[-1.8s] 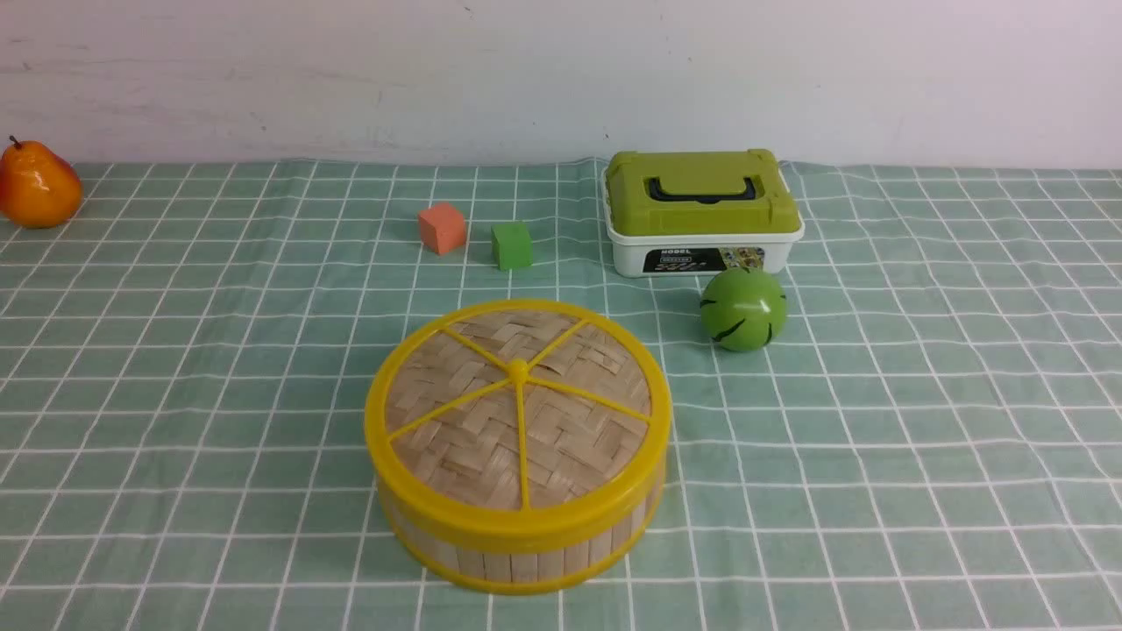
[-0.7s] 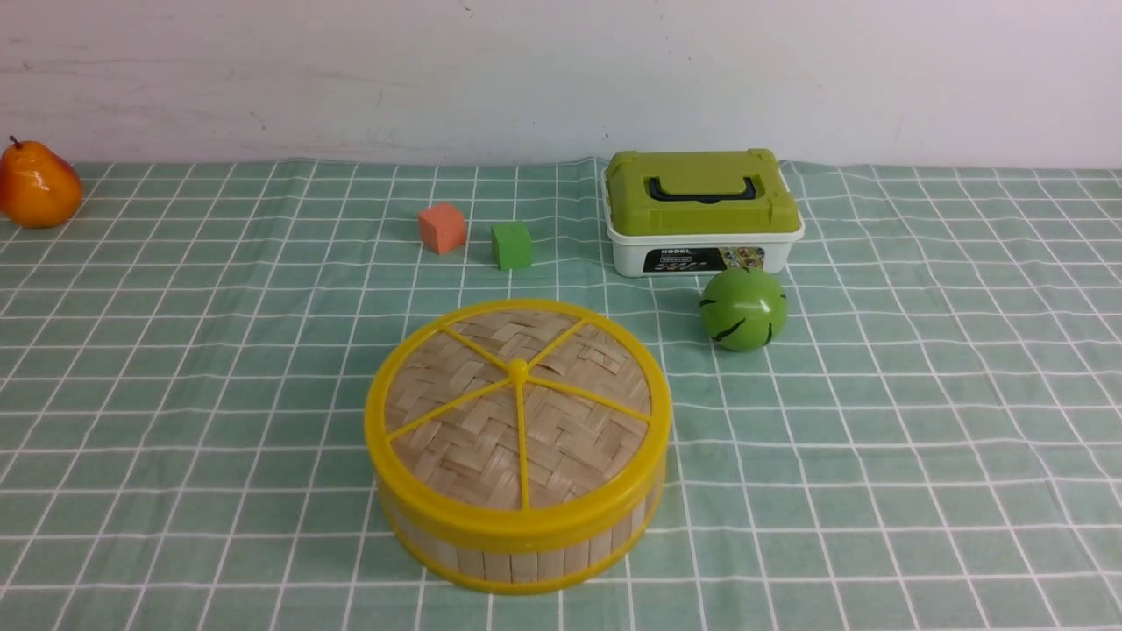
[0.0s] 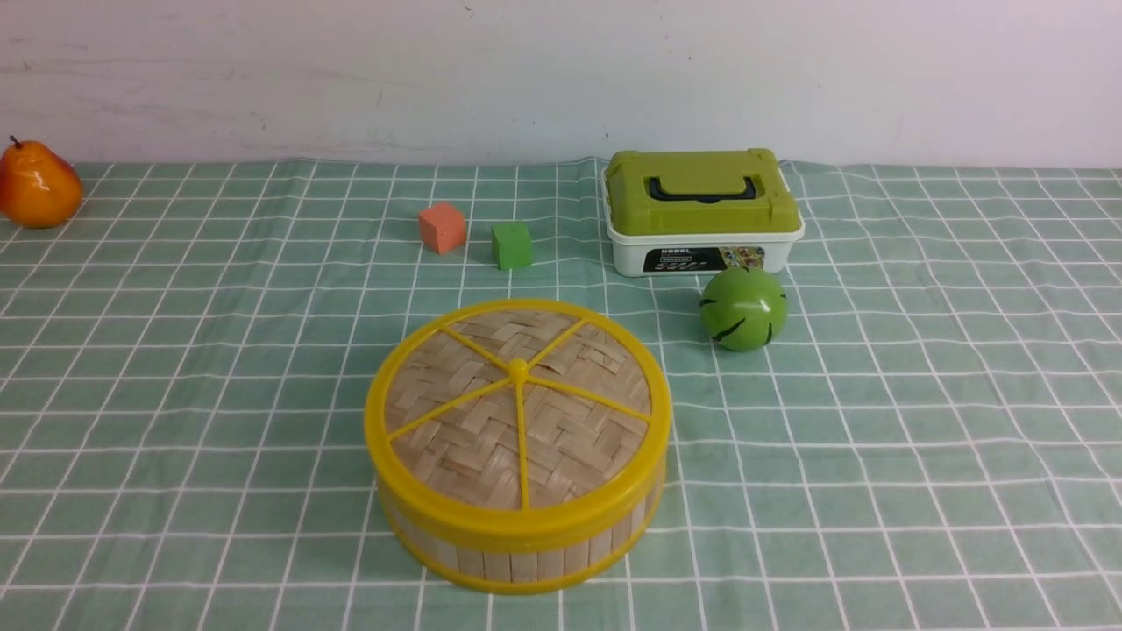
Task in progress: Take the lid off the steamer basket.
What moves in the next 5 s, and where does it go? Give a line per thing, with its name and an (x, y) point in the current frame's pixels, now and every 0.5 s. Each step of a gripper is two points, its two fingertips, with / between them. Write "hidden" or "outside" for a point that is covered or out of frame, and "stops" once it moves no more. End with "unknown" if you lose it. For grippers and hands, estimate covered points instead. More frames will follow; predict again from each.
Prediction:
woven steamer lid with yellow rim: (519, 419) (519, 419) (519, 419) (519, 419) (519, 419) (519, 419) (519, 419) (519, 419) (519, 419) (548, 372) (811, 379)
robot's right gripper: outside outside outside outside outside (1116, 466)/(1117, 465) (775, 373)/(780, 368) (518, 372)/(575, 329) (490, 384)/(538, 355) (522, 351)/(533, 344) (795, 204)/(809, 195)

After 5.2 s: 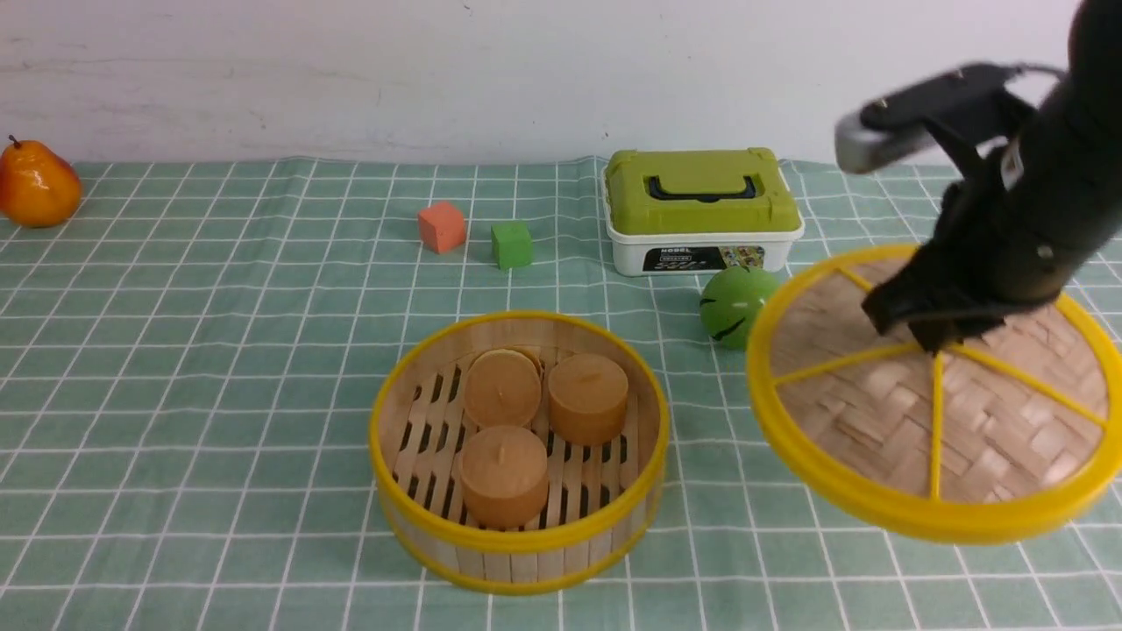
woven steamer lid with yellow rim: (938, 391) (884, 439) (868, 454) stops
robot's right gripper: (919, 336)/(934, 331) (882, 413)/(895, 410) (883, 321)/(935, 313) outside outside outside outside outside stops

